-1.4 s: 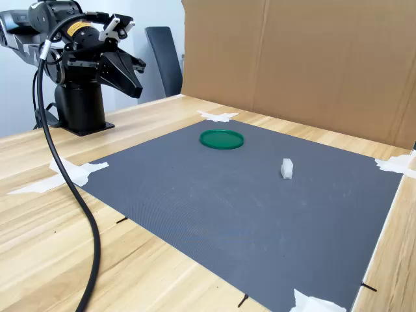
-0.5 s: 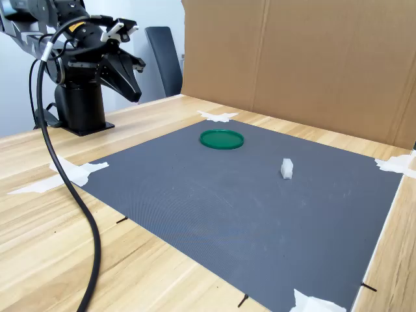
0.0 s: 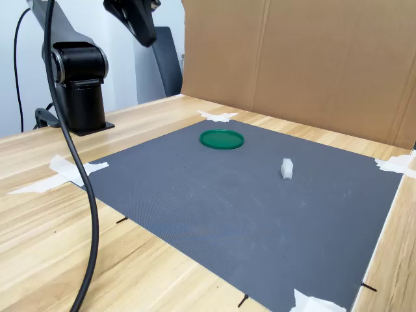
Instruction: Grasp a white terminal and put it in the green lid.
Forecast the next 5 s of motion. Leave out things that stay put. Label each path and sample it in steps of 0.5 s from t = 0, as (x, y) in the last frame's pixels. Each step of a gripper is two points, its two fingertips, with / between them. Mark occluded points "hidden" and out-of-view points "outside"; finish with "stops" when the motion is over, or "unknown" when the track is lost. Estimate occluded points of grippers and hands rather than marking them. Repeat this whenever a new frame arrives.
black robot gripper: (149, 44)/(153, 43) outside outside outside outside (292, 87)/(286, 86) (301, 112)/(288, 106) (288, 142)/(274, 129) (294, 146)/(279, 133) (298, 152)/(281, 139) (299, 160)/(280, 146)

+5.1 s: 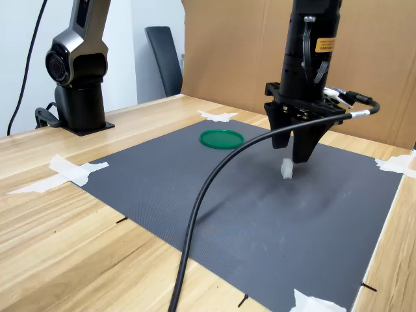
white terminal block: (287, 168) (287, 168) (287, 168) (287, 168) (289, 168) (291, 167) (292, 167) hidden hidden hidden (218, 118)
black robot gripper: (300, 162)/(280, 148) (302, 167)/(277, 157) (305, 171)/(274, 166) (306, 175)/(274, 172) (303, 176)/(278, 173) (300, 177)/(282, 175) (288, 167)/(276, 165) (262, 139)/(252, 137) (237, 111)/(229, 109) (229, 118)/(222, 116) (225, 120)/(218, 118)

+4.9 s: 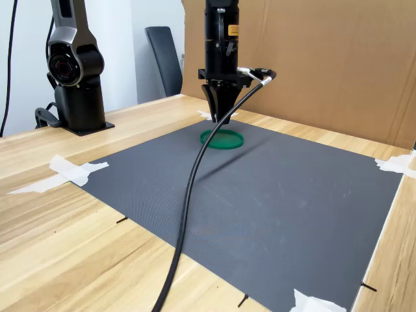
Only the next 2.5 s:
white terminal block: (218, 116) (217, 124) (216, 132) stops
black robot gripper: (223, 124)/(216, 122) (232, 101)/(226, 101) (242, 79)/(235, 79) (256, 27)/(253, 29) outside (130, 53)/(133, 51)

